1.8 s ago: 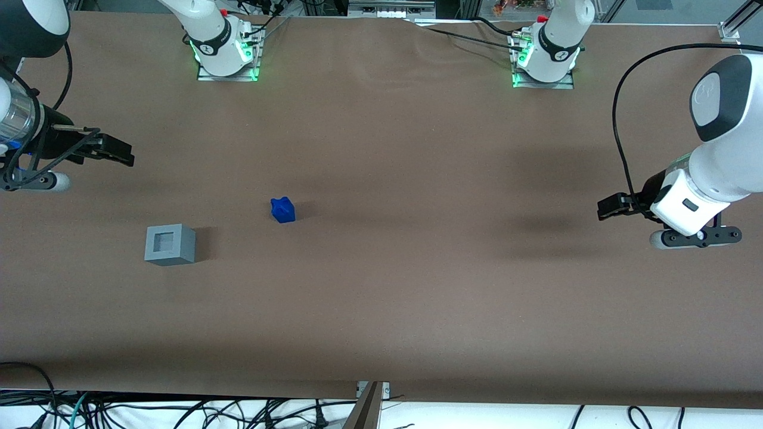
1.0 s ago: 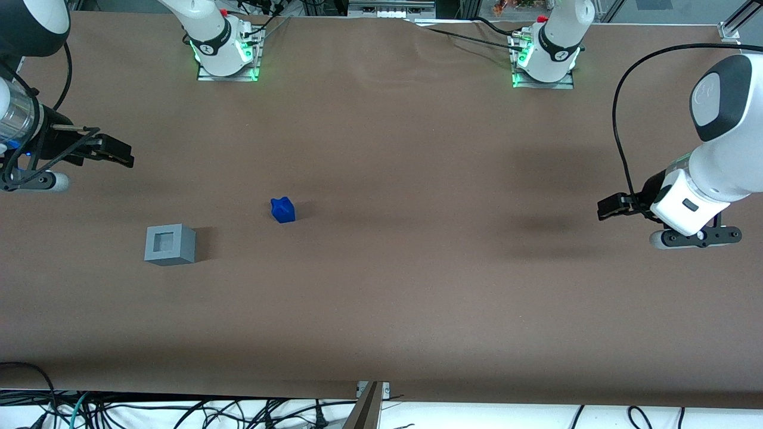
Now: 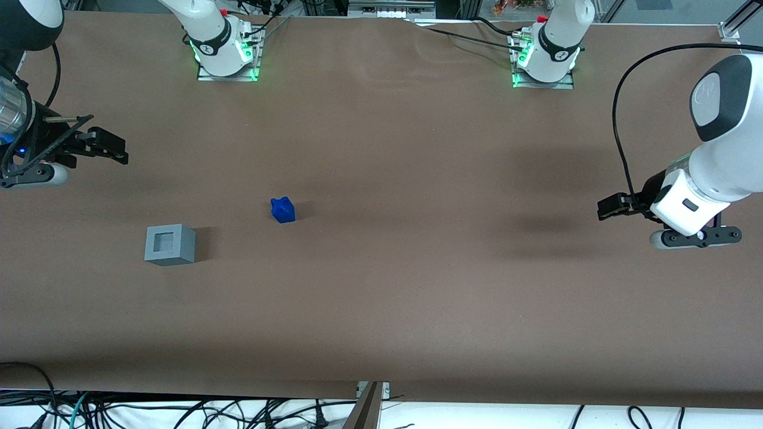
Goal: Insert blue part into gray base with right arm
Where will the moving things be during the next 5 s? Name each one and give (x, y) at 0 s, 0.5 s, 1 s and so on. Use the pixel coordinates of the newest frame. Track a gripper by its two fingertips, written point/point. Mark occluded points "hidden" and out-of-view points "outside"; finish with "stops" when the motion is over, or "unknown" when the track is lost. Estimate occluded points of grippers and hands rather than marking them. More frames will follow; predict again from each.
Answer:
blue part: (283, 210) (283, 210) (283, 210) (283, 210) (283, 210) (283, 210) (284, 210) (286, 211) (238, 220) (179, 229) (142, 236)
gripper: (78, 164)/(125, 160) (80, 164)/(127, 160) (108, 172)/(151, 167) (206, 200)/(244, 200) (239, 206)/(274, 206) (263, 205)/(294, 204) (271, 210)/(301, 209) (277, 212)/(294, 211) (224, 221)/(243, 220) (139, 228)/(159, 226) (130, 237)/(149, 234)

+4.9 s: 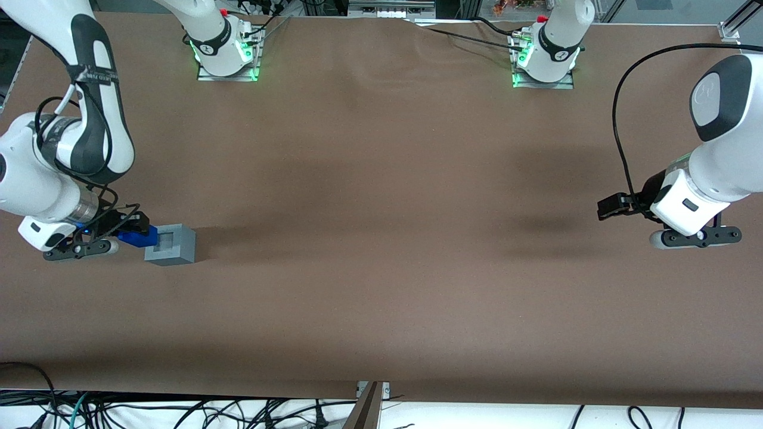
blue part: (141, 236) (148, 239) (151, 241) (153, 241) (155, 242) (156, 241) (156, 238) stops
gripper: (128, 236)/(147, 233) (135, 240)/(154, 237) (139, 240)/(157, 237) (141, 242)/(159, 239) (144, 242)/(162, 239) (144, 242)/(162, 239) (144, 242)/(162, 239) (146, 237)/(163, 234) (147, 234)/(165, 232) (141, 238)/(171, 234) (140, 240)/(175, 235)

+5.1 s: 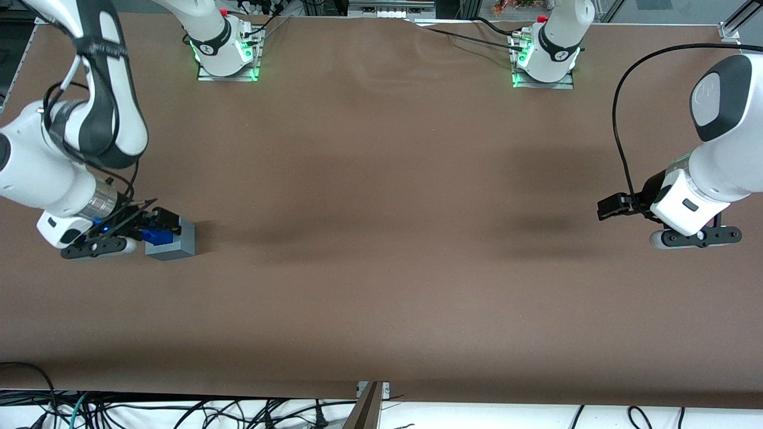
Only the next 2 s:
gripper: (144, 236)/(179, 230) (133, 195)/(174, 189) (122, 181)/(165, 174) (110, 178)/(155, 171) (104, 167)/(149, 161)

